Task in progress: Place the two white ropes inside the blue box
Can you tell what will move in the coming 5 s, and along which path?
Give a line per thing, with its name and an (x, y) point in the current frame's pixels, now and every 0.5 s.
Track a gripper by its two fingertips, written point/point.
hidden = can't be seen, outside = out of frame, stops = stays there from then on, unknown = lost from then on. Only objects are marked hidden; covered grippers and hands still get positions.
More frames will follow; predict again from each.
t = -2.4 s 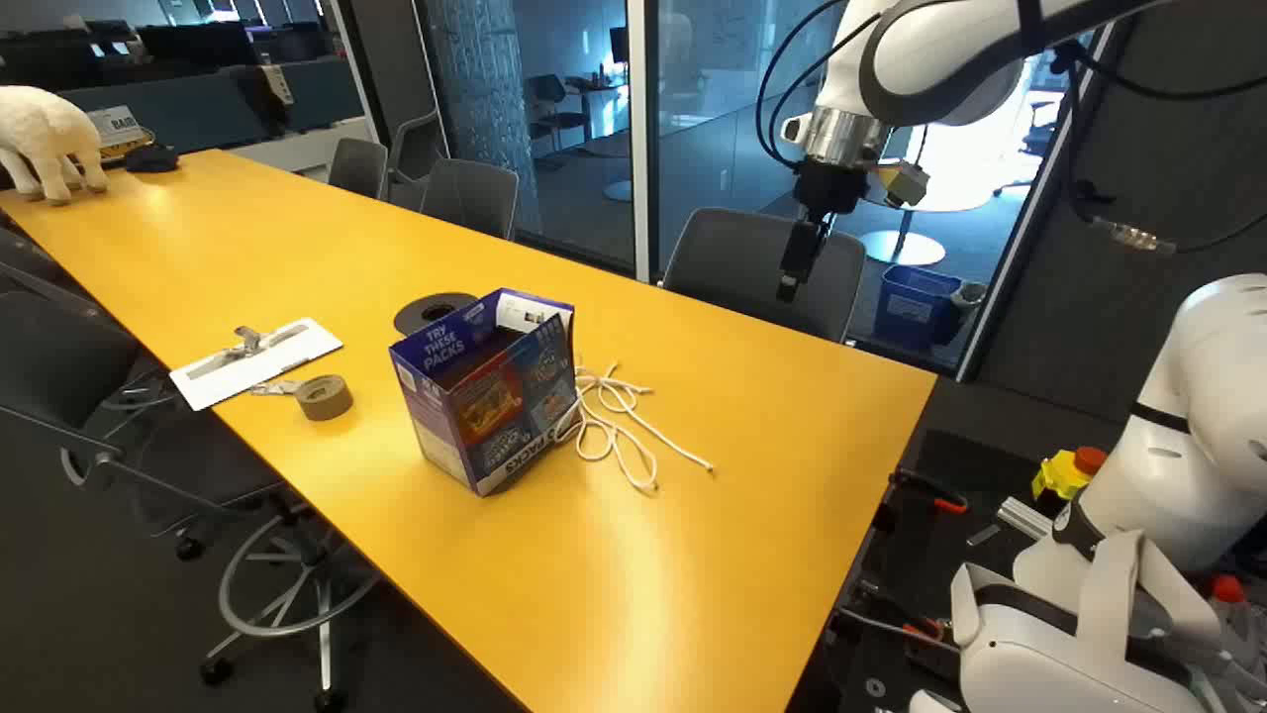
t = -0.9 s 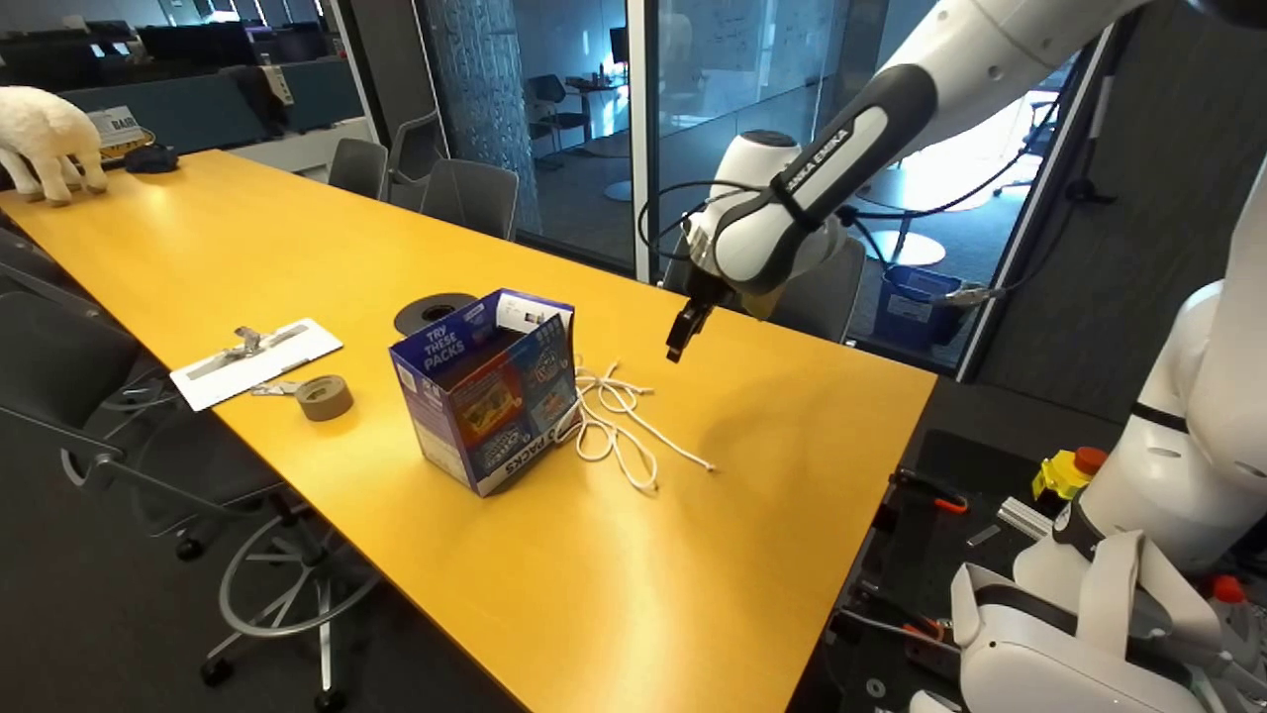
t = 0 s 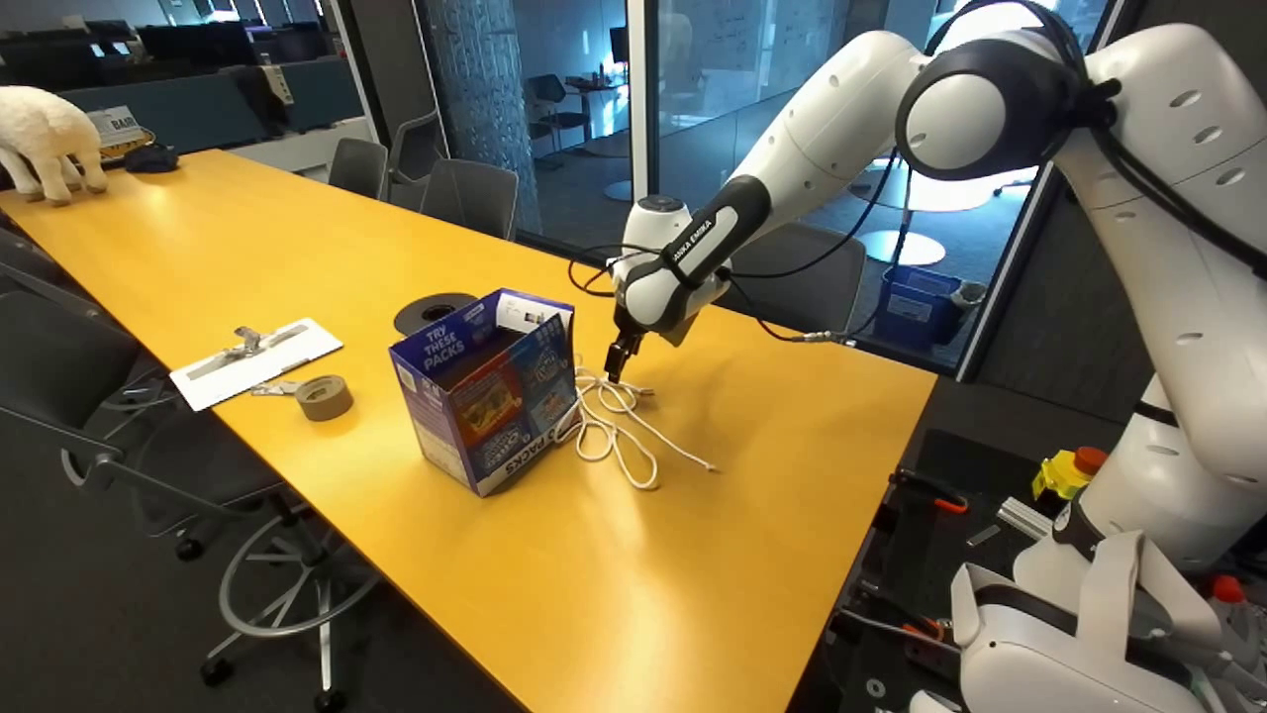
gripper: (631, 354)/(614, 382) (626, 361)/(608, 387) (626, 366)/(604, 389) (625, 372)/(600, 393) stops

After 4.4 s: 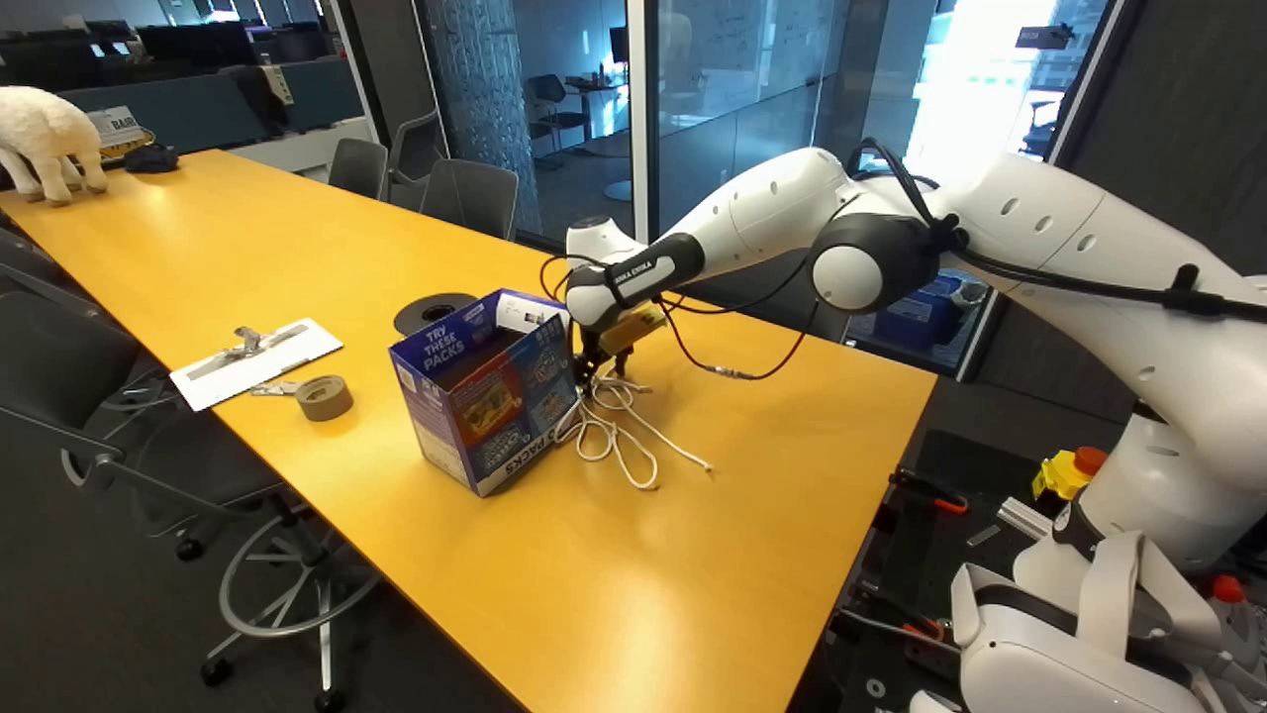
white rope: (606, 430) (606, 430) (606, 430) (606, 430) (606, 426) (608, 413) (608, 376) (572, 339) (535, 302) (522, 284) (519, 300)
white rope: (628, 408) (628, 408) (628, 408) (631, 412) (630, 410) (618, 390) (588, 325) (521, 283) (454, 241) (436, 202) (442, 226)
gripper: (620, 375)/(590, 395) (621, 372)/(591, 393) (613, 378)/(596, 390) (605, 383)/(603, 385) (599, 376)/(597, 378) (588, 340)/(586, 341) (571, 268)/(568, 268) (506, 187)/(503, 186) (431, 150)/(427, 148) (418, 110)/(414, 106) (428, 140)/(425, 138)

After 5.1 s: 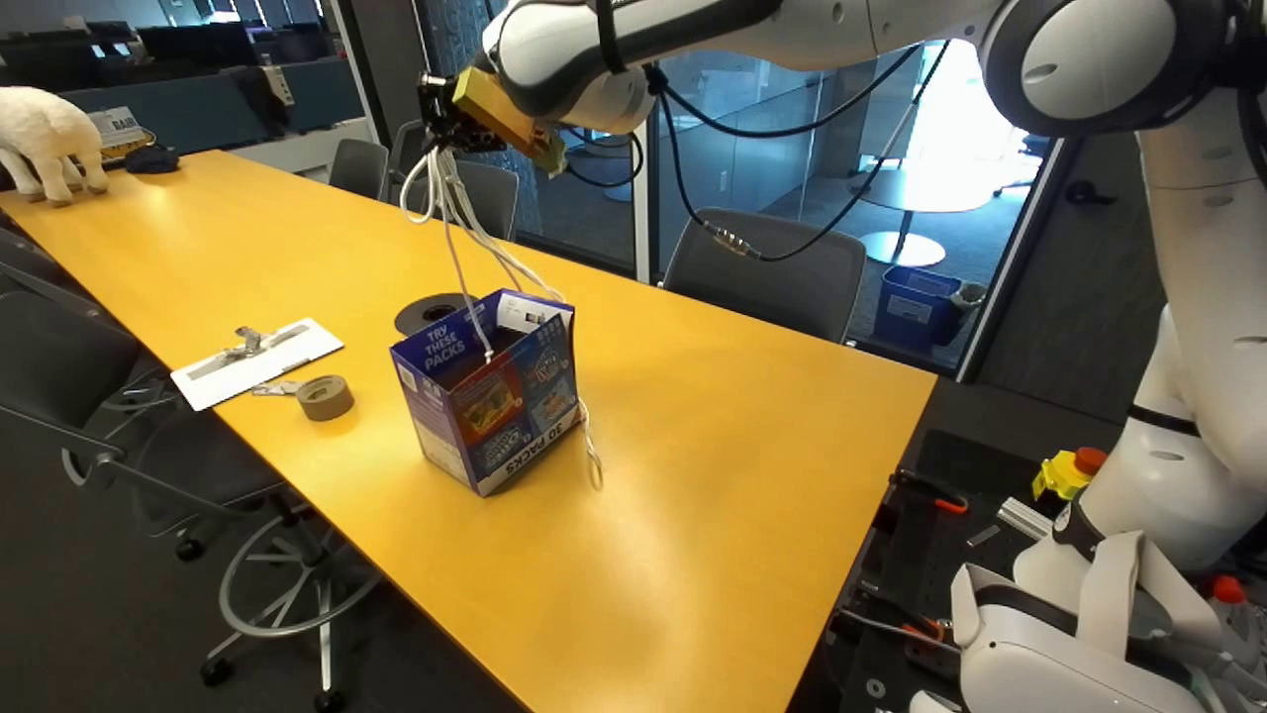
white rope: (519, 303) (517, 335) (525, 355) (533, 375) (539, 388) stops
white rope: (443, 232) (430, 293) (446, 329) (463, 364) hidden hidden hidden (507, 345) stops
gripper: (429, 153)/(426, 151) (415, 228)/(412, 227) (423, 286)/(419, 286) (456, 331)/(452, 331) (479, 368)/(476, 369) (507, 369)/(478, 382) (511, 317)/(469, 342) (538, 258)/(488, 268) (577, 268)/(527, 270) (586, 302)/(540, 297) (570, 285)/(527, 270)

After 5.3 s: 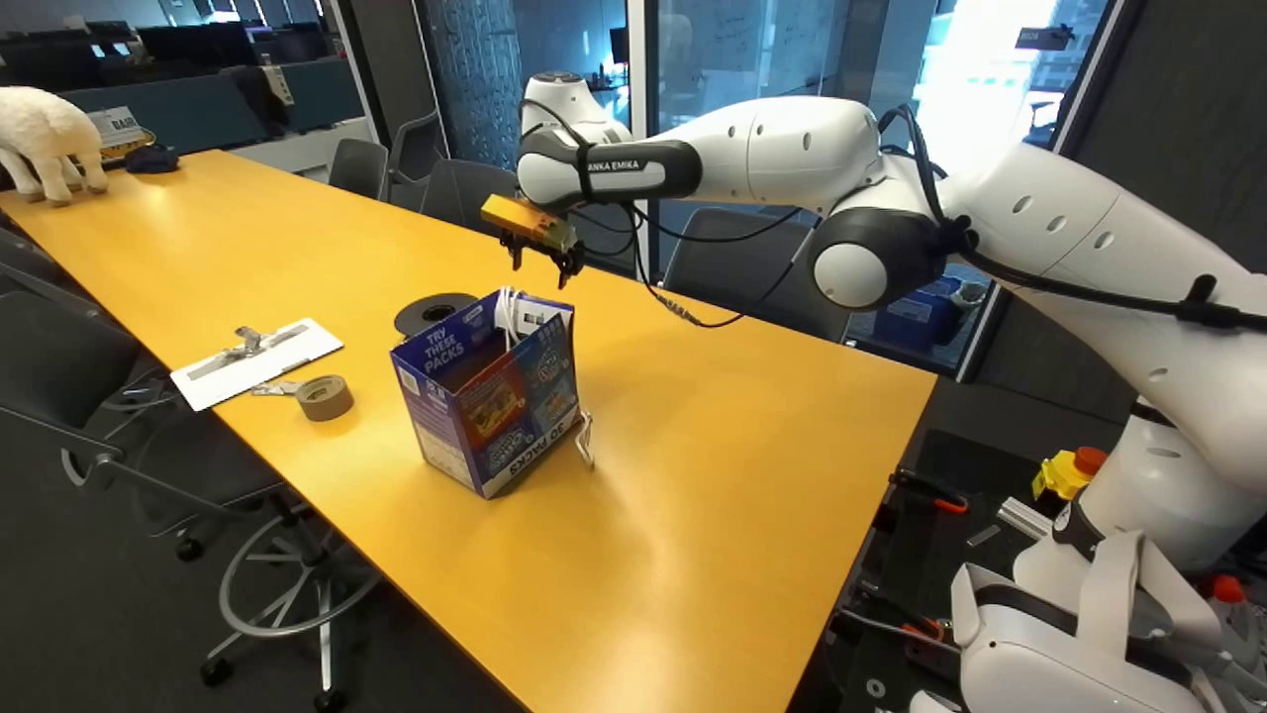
white rope: (541, 386) (541, 386) (541, 386) (541, 386) (542, 385) (544, 382) (544, 374) (536, 359) (494, 311) (453, 263) (442, 217)
white rope: (507, 345) (507, 345) (507, 345) (507, 345) (510, 345) (514, 342) (512, 335) (504, 321) (473, 280) (441, 240) (431, 207)
gripper: (562, 286)/(520, 269) (540, 294)/(498, 272) (533, 308)/(489, 288) (535, 314)/(491, 297) (536, 314)/(492, 297) (525, 315)/(505, 308) (516, 306)/(515, 306) (505, 279)/(502, 278) (454, 222)/(451, 220) (387, 136)/(382, 134) (392, 12)/(387, 9)

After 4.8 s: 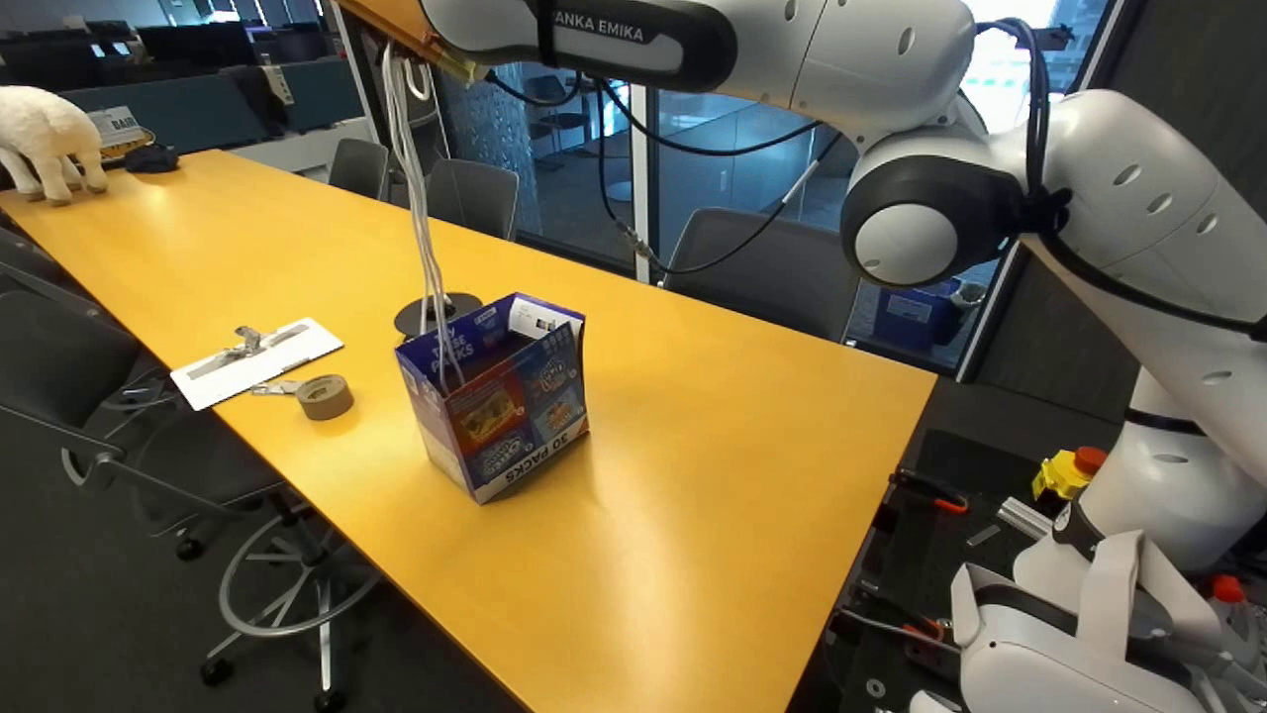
white rope: (428, 234) (463, 193) (498, 152) (486, 141) (458, 141) (442, 149) (449, 163) (461, 168) (476, 173) (490, 181) (488, 189)
white rope: (422, 216) (444, 193) (466, 169) (470, 143) (426, 158) (399, 180) (440, 168) (458, 167) (473, 169) (485, 171) (480, 179)
gripper: (386, 62)/(382, 59) outside outside outside outside outside outside outside outside outside outside

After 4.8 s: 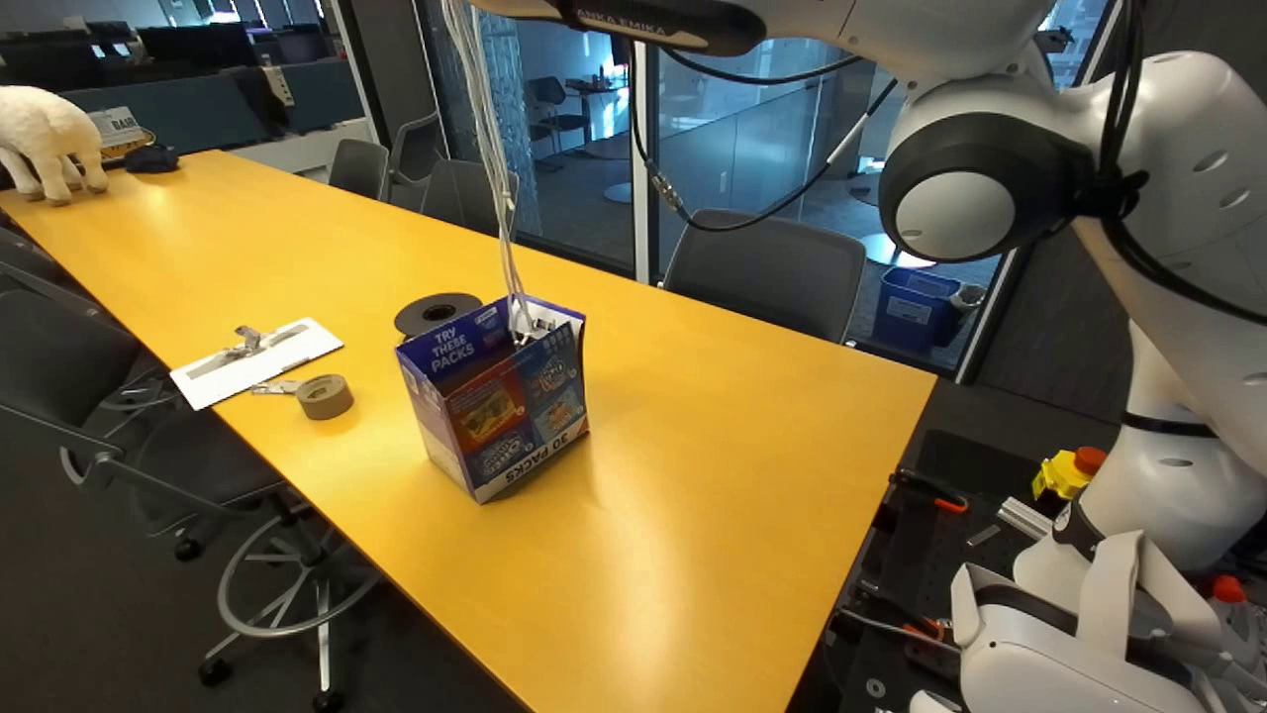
white rope: (495, 182) (478, 199) (481, 225) (485, 251) (481, 281) (484, 324) (500, 348) (511, 364) hidden hidden hidden
white rope: (491, 172) (463, 189) (470, 217) (479, 246) (477, 279) (478, 322) (497, 346) (509, 362) hidden hidden hidden
gripper: outside outside (449, 66)/(446, 65) (464, 146)/(461, 145) (459, 210)/(456, 210) (464, 275)/(461, 275) (498, 312)/(495, 312) (524, 328)/(520, 328) (552, 323)/(519, 330) (561, 264)/(514, 282) (581, 235)/(534, 255)

